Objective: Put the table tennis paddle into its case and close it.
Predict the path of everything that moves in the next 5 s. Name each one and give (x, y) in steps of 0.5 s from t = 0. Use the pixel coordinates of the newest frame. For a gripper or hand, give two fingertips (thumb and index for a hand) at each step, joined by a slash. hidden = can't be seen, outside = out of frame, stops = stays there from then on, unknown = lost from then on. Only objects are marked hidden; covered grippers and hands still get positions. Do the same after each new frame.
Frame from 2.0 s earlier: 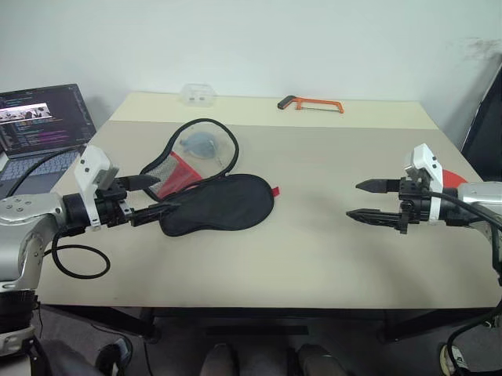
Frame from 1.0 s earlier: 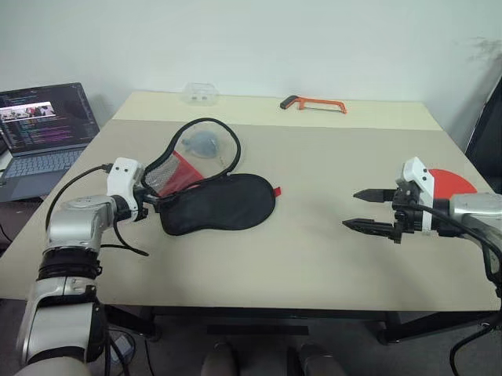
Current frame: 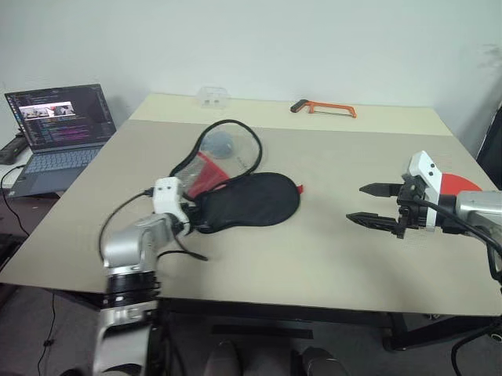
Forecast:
red and black paddle case: (233, 179) (292, 170) (293, 172) (293, 172) (293, 172) (295, 172) (303, 164) (306, 163) (304, 163) (307, 166) (309, 168)
blue and white plush keychain: (219, 146) (260, 149) (260, 149) (260, 148) (259, 146) (258, 146) (259, 147) (258, 148) (256, 147) stops
left gripper: (202, 208)/(207, 212) (275, 200)/(278, 204) (273, 201)/(284, 207) (228, 154)/(244, 163) (227, 171)/(242, 177) (238, 169)/(250, 175) (250, 167)/(255, 170) (260, 169)/(264, 172) (264, 172)/(268, 175) (272, 178)/(276, 181) (279, 183)/(284, 186)

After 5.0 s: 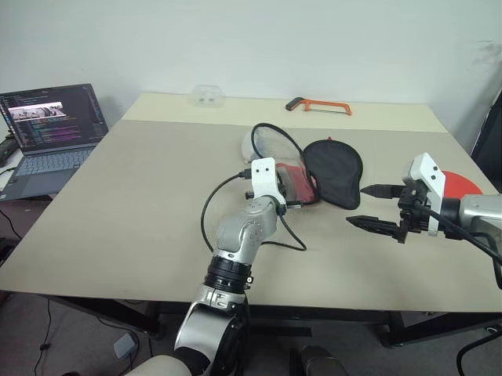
red and black paddle case: (309, 168) (308, 168) (307, 170) (307, 171) (306, 170) (303, 170) (300, 170) stops
red table tennis paddle: (449, 194) (449, 194) (449, 194) (449, 194) (447, 189) (446, 181) (425, 157) (380, 158) (335, 160) (325, 162) (325, 162)
left gripper: (279, 183)/(284, 186) (284, 184)/(303, 189) (274, 168)/(298, 172) (271, 166)/(294, 172) (266, 164)/(290, 169) (261, 161)/(285, 166) (254, 166)/(276, 173) (247, 175)/(267, 188) (240, 185)/(257, 202) (238, 188)/(255, 206) (240, 189)/(257, 207)
right gripper: (360, 190)/(346, 219) (380, 175)/(355, 193) (468, 190)/(428, 190) (441, 201)/(420, 201) (437, 201)/(424, 201) (436, 197)/(428, 197) (417, 179)/(410, 179) (379, 179)/(371, 179) (340, 179)/(333, 179) (331, 180)/(324, 181) (331, 180)/(323, 181)

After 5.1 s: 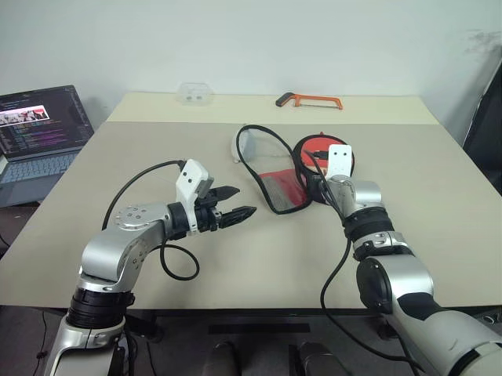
red and black paddle case: (297, 168) (297, 168) (298, 168) (301, 168) (305, 167) (323, 162) (327, 168) (328, 168) (325, 168) (316, 167) (313, 167)
red table tennis paddle: (325, 161) (325, 161) (325, 162) (329, 163) (330, 163) (332, 163) (328, 163) (329, 163) (326, 163) (318, 162) (315, 162)
left gripper: (240, 190)/(257, 208) (240, 190)/(257, 208) (236, 185)/(253, 201) (239, 175)/(251, 185) (260, 170)/(268, 179) (303, 154)/(311, 161) (311, 154)/(320, 164) (251, 165)/(264, 183) (233, 183)/(250, 207) stops
right gripper: (331, 180)/(323, 181) (338, 179)/(316, 180) (343, 162)/(319, 169) (351, 163)/(324, 174) (338, 162)/(313, 178) (349, 157)/(323, 172) (395, 144)/(367, 147) (372, 179)/(362, 172) (355, 197)/(346, 180) (336, 194)/(328, 178) (323, 191)/(317, 180)

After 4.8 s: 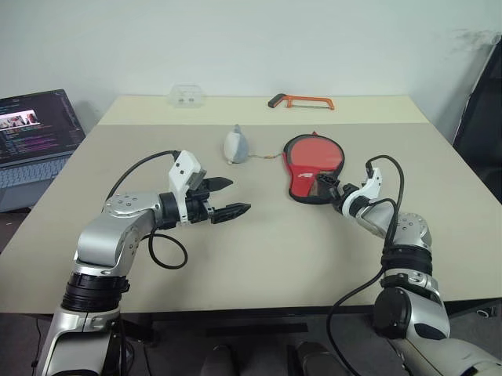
red and black paddle case: (314, 167) (312, 167) (301, 180) (291, 206) (288, 234) (293, 245) (296, 251) stops
red table tennis paddle: (315, 162) (314, 163) (302, 176) (292, 201) (288, 226) (292, 237) (295, 241) stops
blue and white plush keychain: (236, 146) (236, 146) (234, 146) (242, 157) (254, 171) (257, 179) stops
left gripper: (234, 182)/(252, 205) (234, 183)/(252, 206) (234, 184)/(252, 207) (234, 184)/(251, 208) (233, 185)/(250, 210) (236, 188)/(252, 213) (236, 188)/(253, 213) (237, 186)/(254, 211) (235, 156)/(256, 177) (248, 161)/(268, 179) (254, 181)/(264, 192)
right gripper: (325, 192)/(317, 177) (320, 190)/(316, 184) (305, 203)/(302, 198) (300, 235)/(298, 230) (303, 271)/(301, 266) (309, 287)/(308, 281) (311, 294)/(310, 288) (310, 286)/(301, 295) (315, 208)/(296, 226) (301, 203)/(283, 215) (294, 209)/(278, 218)

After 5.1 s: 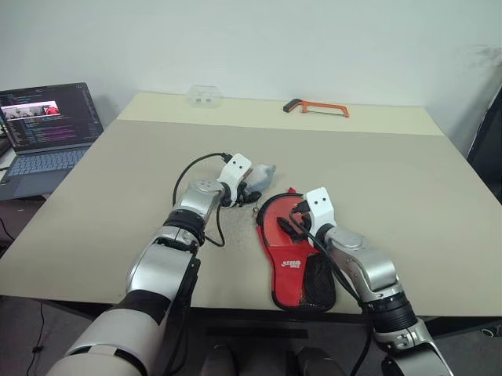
blue and white plush keychain: (260, 178) (274, 168) (289, 159) (317, 159) (326, 160) (327, 172) (313, 168) stops
white handheld controller: hidden hidden hidden (16, 132) (31, 160) (6, 167) hidden hidden hidden hidden hidden
left gripper: (255, 185)/(262, 194) (271, 174)/(276, 181) (287, 163)/(290, 167) (315, 161)/(317, 165) (322, 161)/(324, 165) (321, 170)/(323, 177) (304, 160)/(308, 178) (257, 162)/(273, 182) (291, 210)/(307, 233) stops
right gripper: (293, 209)/(277, 219) (290, 211)/(275, 221) (288, 212)/(272, 222) (287, 216)/(271, 227) (287, 217)/(271, 227) (285, 217)/(268, 227) (281, 216)/(264, 227) (290, 215)/(267, 228) (325, 167)/(302, 176) (340, 155)/(318, 154) (321, 162)/(304, 167)
human hand: outside outside outside (19, 144)/(37, 126) (30, 177)/(68, 152) (2, 178)/(42, 156) outside outside outside outside (1, 187)/(14, 191)

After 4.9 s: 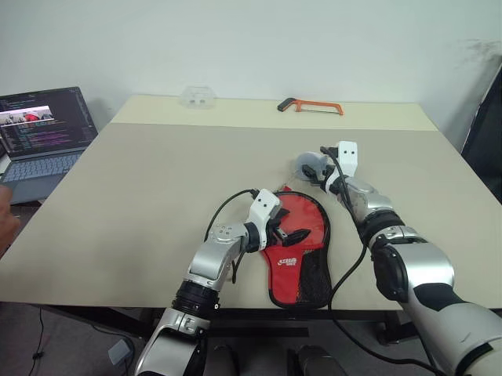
blue and white plush keychain: (311, 166) (311, 167) (329, 172) (347, 176) (362, 212) (375, 248) (376, 293) (359, 336) (361, 314) (364, 279) (362, 273)
left gripper: (290, 211)/(311, 231) (285, 211)/(307, 231) (288, 213)/(310, 232) (291, 214)/(313, 233) (293, 214)/(314, 234) (295, 214)/(316, 235) (298, 216)/(319, 237) (300, 216)/(320, 238) (299, 218)/(318, 241) (259, 204)/(270, 232) (212, 197)/(216, 228)
right gripper: (322, 161)/(303, 167) (314, 167)/(309, 170) (334, 173)/(329, 176) (354, 179)/(350, 183) (371, 214)/(367, 218) (386, 251)/(382, 256) (390, 297)/(386, 303) (377, 343)/(373, 350) (379, 306)/(373, 325) (397, 258)/(393, 288) (419, 254)/(417, 286)
human hand: (1, 188)/(10, 191) (2, 185)/(31, 190) outside outside outside outside outside outside outside outside outside

